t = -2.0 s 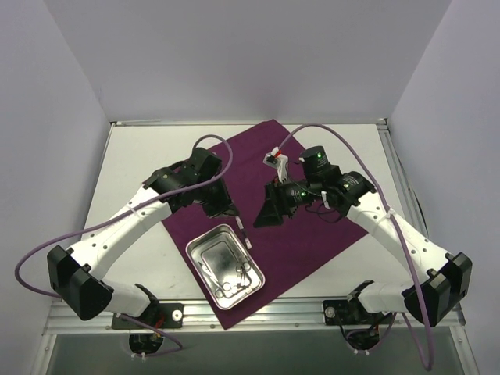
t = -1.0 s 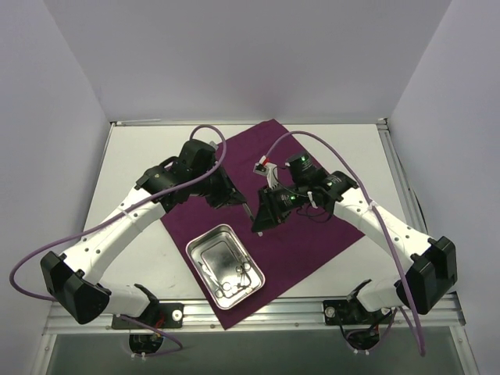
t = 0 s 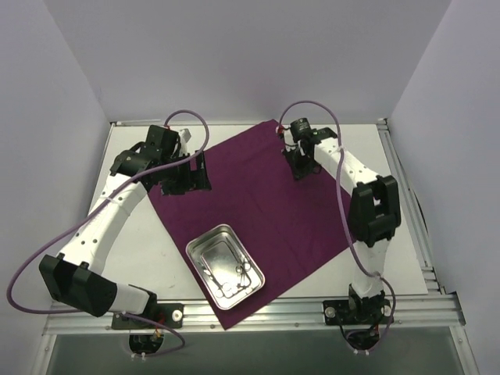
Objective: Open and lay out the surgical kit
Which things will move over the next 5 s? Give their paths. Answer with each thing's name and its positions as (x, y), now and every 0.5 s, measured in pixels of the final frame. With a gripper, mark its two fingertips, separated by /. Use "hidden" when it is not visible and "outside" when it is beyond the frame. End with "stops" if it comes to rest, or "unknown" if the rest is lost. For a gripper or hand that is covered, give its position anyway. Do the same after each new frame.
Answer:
left gripper: (184, 192)/(211, 189) (174, 198)/(201, 198) (172, 196)/(200, 195) stops
right gripper: (296, 179)/(299, 178) (319, 173)/(322, 173) (316, 177)/(319, 176) (315, 179)/(318, 178) (315, 180)/(318, 179) (315, 180)/(319, 179) (319, 183)/(322, 182) (325, 188)/(328, 187) (338, 198)/(341, 197) (346, 210)/(349, 209) (344, 212)/(348, 211)

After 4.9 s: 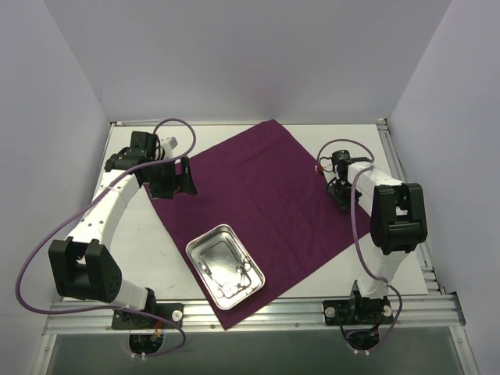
steel scissors: (214, 280) (214, 280) (214, 280) (214, 280) (214, 280) (214, 280) (214, 280) (214, 281) (215, 281) (217, 278) (220, 271)
left gripper: (170, 198)/(196, 194) (170, 200)/(197, 195) (177, 212)/(204, 207) (191, 241)/(217, 234) (201, 265)/(228, 258) (219, 282)/(237, 281) (222, 287)/(235, 284) (224, 285)/(235, 283) (225, 286)/(233, 284) (226, 283)/(232, 280) (227, 275)/(232, 273)
right gripper: (345, 212)/(348, 211) (342, 210)/(348, 208) (328, 194)/(338, 191) (294, 179)/(305, 177) (291, 192)/(301, 190) (292, 203)/(302, 201) (289, 212)/(299, 211) (288, 215)/(299, 213) (289, 215)/(299, 213) (287, 215)/(298, 213) (284, 215)/(295, 213)

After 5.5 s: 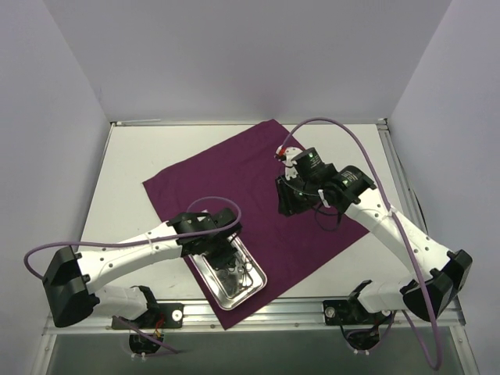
steel scissors: (223, 264) (216, 250) (215, 248) (219, 263) (222, 275) stops
left gripper: (227, 267)/(231, 265) (220, 253)/(223, 251) (223, 248)/(227, 245) (226, 267)/(231, 264) (228, 281)/(235, 279) (230, 281)/(239, 278) (230, 280)/(242, 278) stops
right gripper: (281, 215)/(291, 213) (263, 205)/(274, 202) (252, 199)/(263, 196) (258, 204)/(269, 202) (264, 209)/(274, 206) (265, 210)/(275, 207) (266, 211)/(276, 208) (266, 213)/(276, 211) stops

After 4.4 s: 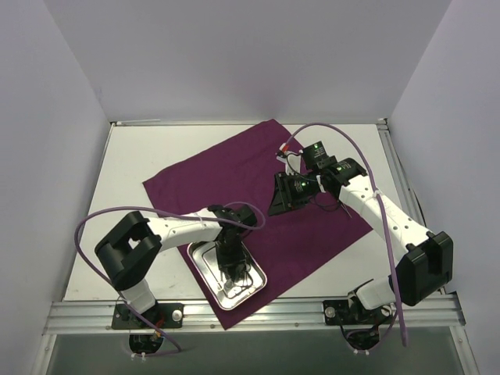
slim steel tweezers: hidden hidden hidden hidden (228, 245) (222, 258) (236, 239) (250, 208) (251, 203) (252, 202) (257, 199)
ring-handled steel clamp: (240, 259) hidden hidden hidden (221, 251) (219, 249) stops
left gripper: (232, 281)/(244, 277) (232, 280)/(243, 277) (233, 280)/(243, 276) (234, 279)/(241, 277) (231, 269)/(235, 268) (225, 268)/(229, 267) (239, 246)/(242, 244) (252, 216)/(255, 213) (255, 210)/(257, 207) (255, 209)/(257, 206) (251, 207)/(255, 204)
right gripper: (268, 216)/(277, 213) (268, 216)/(277, 213) (268, 216)/(277, 213) (268, 216)/(277, 213) (267, 215)/(276, 212) (264, 212)/(274, 210) (262, 209)/(272, 206) (260, 211)/(270, 209) (259, 213)/(269, 211) (256, 213)/(265, 211) (261, 213)/(266, 211)

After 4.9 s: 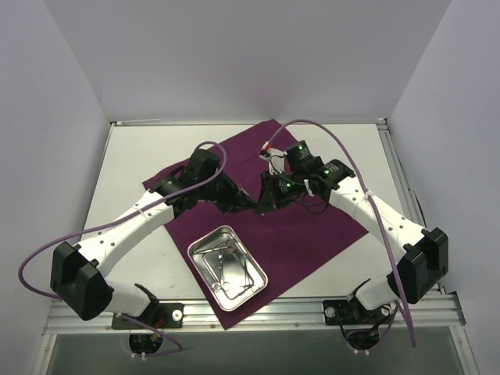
slim steel tweezers: (252, 200) (286, 195) (317, 194) (332, 202) (331, 207) (333, 209) stops
left gripper: (255, 207)/(257, 205) (226, 205)/(241, 199) (199, 203)/(224, 196) (179, 203)/(204, 198) (177, 204)/(202, 198) (177, 205)/(202, 199) (177, 205)/(202, 200) (177, 207)/(202, 201) (180, 211)/(204, 206) (186, 219)/(210, 214) (186, 227)/(211, 223)
right gripper: (255, 213)/(261, 212) (292, 208)/(296, 207) (325, 207)/(328, 206) (341, 215)/(344, 213) (340, 218)/(343, 216) (341, 220)/(344, 219) (343, 220)/(346, 219) (342, 221)/(349, 219) (341, 216)/(351, 213) (308, 203)/(318, 199) (278, 199)/(288, 196)

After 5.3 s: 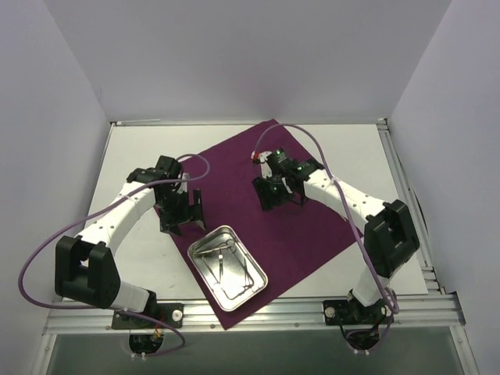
steel tray: (227, 268) (227, 268) (228, 268) (228, 267) (234, 260) (231, 261) stops
steel scissors: (221, 274) (221, 274) (221, 273) (222, 273) (229, 263) (225, 263) stops
ring-handled steel clamp: (248, 276) (248, 276) (248, 275) (248, 275) (249, 264) (245, 265) (244, 266) (244, 266) (244, 266) hidden hidden
left gripper: (178, 235)/(205, 230) (175, 250)/(202, 242) (179, 251)/(203, 246) (184, 252)/(205, 251) (196, 252)/(201, 252) (194, 251)/(199, 251) (206, 243)/(212, 244) (220, 235)/(227, 236) (234, 256)/(244, 259) (239, 276)/(250, 281) (237, 282)/(247, 286)
right gripper: (263, 210)/(273, 207) (267, 212)/(277, 209) (269, 212)/(279, 209) (272, 212)/(282, 209) (273, 211)/(283, 208) (270, 210)/(280, 207) (273, 207)/(283, 205) (276, 203)/(287, 202) (289, 193)/(299, 194) (295, 189)/(305, 192) (301, 191)/(311, 196)

